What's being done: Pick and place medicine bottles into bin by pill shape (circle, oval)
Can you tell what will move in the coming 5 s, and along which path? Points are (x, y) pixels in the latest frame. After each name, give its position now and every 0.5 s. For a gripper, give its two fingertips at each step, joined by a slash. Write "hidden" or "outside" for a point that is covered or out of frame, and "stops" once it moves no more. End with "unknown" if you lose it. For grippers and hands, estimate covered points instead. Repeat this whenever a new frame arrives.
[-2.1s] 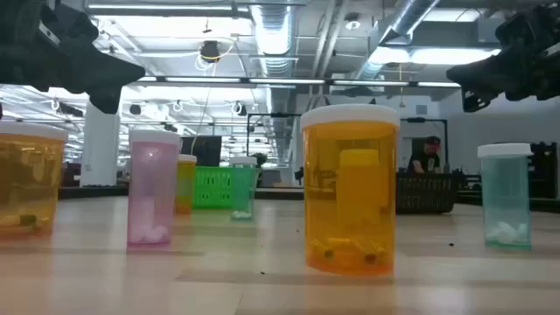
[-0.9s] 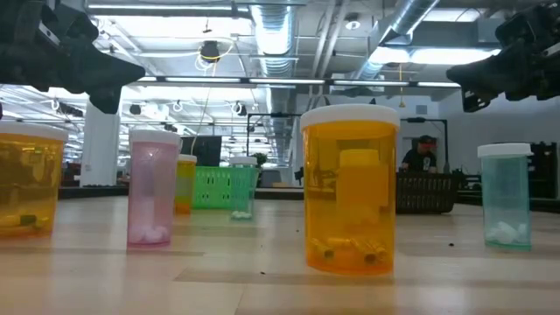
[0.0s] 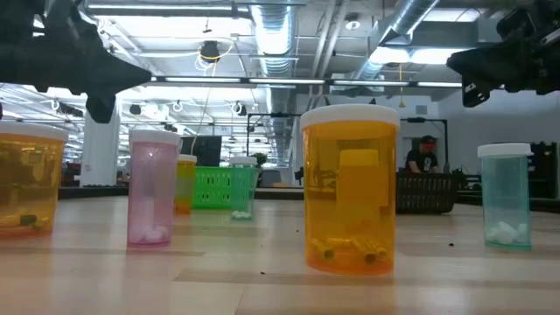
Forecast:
teal pill bottle with white cap: (506, 195) (506, 195) (506, 195) (506, 195) (506, 195) (506, 195) (506, 195) (504, 195) (501, 194) (498, 193) (471, 168)
left gripper: (151, 74)/(150, 79) (146, 33)/(147, 42) outside outside outside outside outside outside outside outside outside
right gripper: (446, 64)/(447, 60) (446, 16)/(448, 12) (436, 36)/(439, 33) (497, 125)/(485, 116) (528, 175)/(510, 162) (528, 190)/(511, 178) (529, 188)/(505, 178) (522, 185)/(500, 177) (510, 183)/(496, 176) (498, 180)/(492, 175) (467, 156)/(465, 152)

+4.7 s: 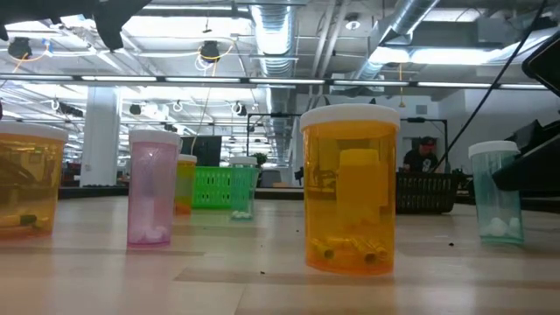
teal pill bottle with white cap: (497, 192) (453, 152) hidden hidden hidden hidden hidden hidden hidden hidden hidden
right gripper: (493, 179)/(490, 174) (450, 141)/(448, 137) (419, 129)/(417, 127) (397, 136)/(394, 133) (374, 144)/(372, 140) (379, 162)/(375, 158) (377, 174)/(373, 171) (376, 186)/(371, 182) (380, 195)/(375, 190) stops

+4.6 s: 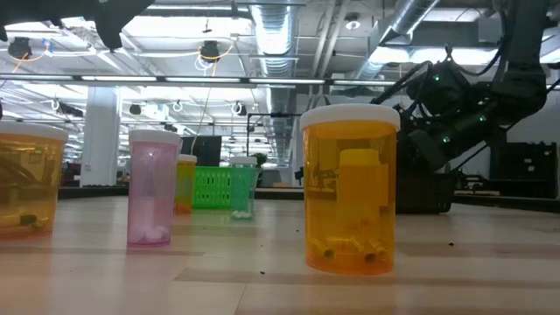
black plastic basket: (409, 192) (405, 192) (401, 192) (397, 192) (389, 192) (387, 192) (389, 192) (391, 192) stops
right gripper: (382, 199)/(376, 194) (380, 197)/(374, 193) (377, 196)/(372, 192) (376, 195)/(370, 191) (381, 192)/(368, 186) (384, 191)/(368, 185) (386, 188)/(369, 181) (388, 183)/(369, 176) (389, 176)/(370, 171) (389, 166)/(373, 161) (398, 176)/(383, 171)

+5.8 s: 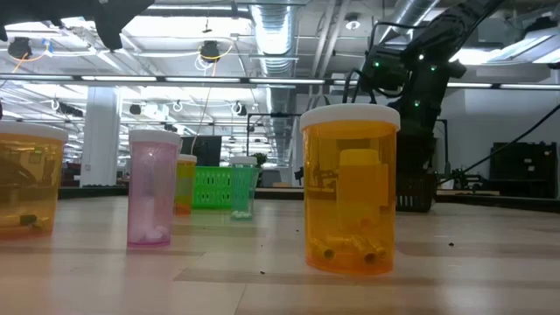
teal pill bottle with white cap: hidden hidden hidden hidden hidden hidden hidden hidden (467, 136) (493, 160) (472, 187)
right gripper: (408, 192)/(391, 188) (412, 200)/(396, 196) (415, 202)/(401, 199) (418, 196)/(405, 193) (419, 198)/(408, 195) (417, 198)/(407, 195) (416, 176)/(413, 175) (426, 150)/(437, 155) (452, 141)/(479, 148) (472, 164)/(505, 165) (456, 187)/(482, 186)

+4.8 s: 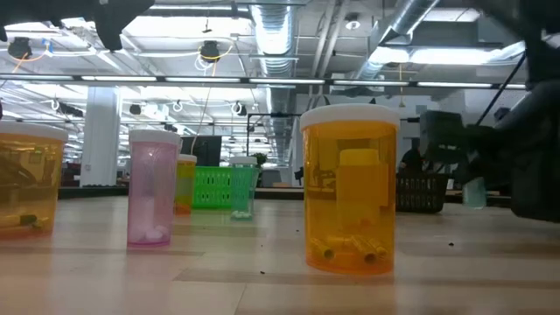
teal pill bottle with white cap: (473, 182) (469, 194) (455, 206) (458, 207) (458, 207) (458, 207) (459, 207) (470, 207) (511, 207) stops
right gripper: (458, 181)/(482, 181) (453, 196)/(481, 194) (440, 184)/(473, 186) (463, 129)/(512, 139) (450, 89)/(465, 82) (463, 159)/(458, 154) (457, 191)/(451, 184) (457, 202)/(452, 197) (472, 208)/(466, 204) (509, 202)/(494, 197) (514, 219)/(504, 213)

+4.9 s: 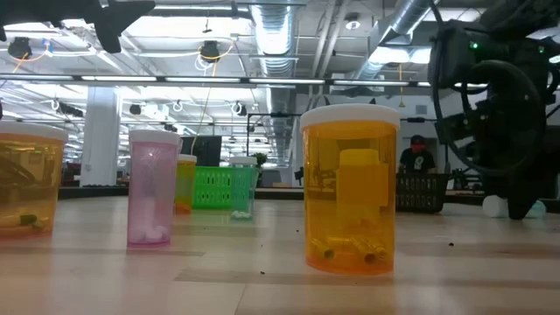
teal pill bottle with white cap: (514, 207) (516, 207) (487, 177) (457, 146) (439, 128) hidden hidden hidden hidden hidden hidden
right gripper: (516, 220)/(508, 213) (505, 218)/(487, 214) (471, 178)/(465, 175) (438, 138)/(442, 135) (406, 111)/(415, 110) (376, 105)/(379, 107) (368, 127)/(368, 125) (365, 164)/(364, 160) (364, 176)/(362, 171) (367, 180)/(364, 176) (368, 180)/(363, 175)

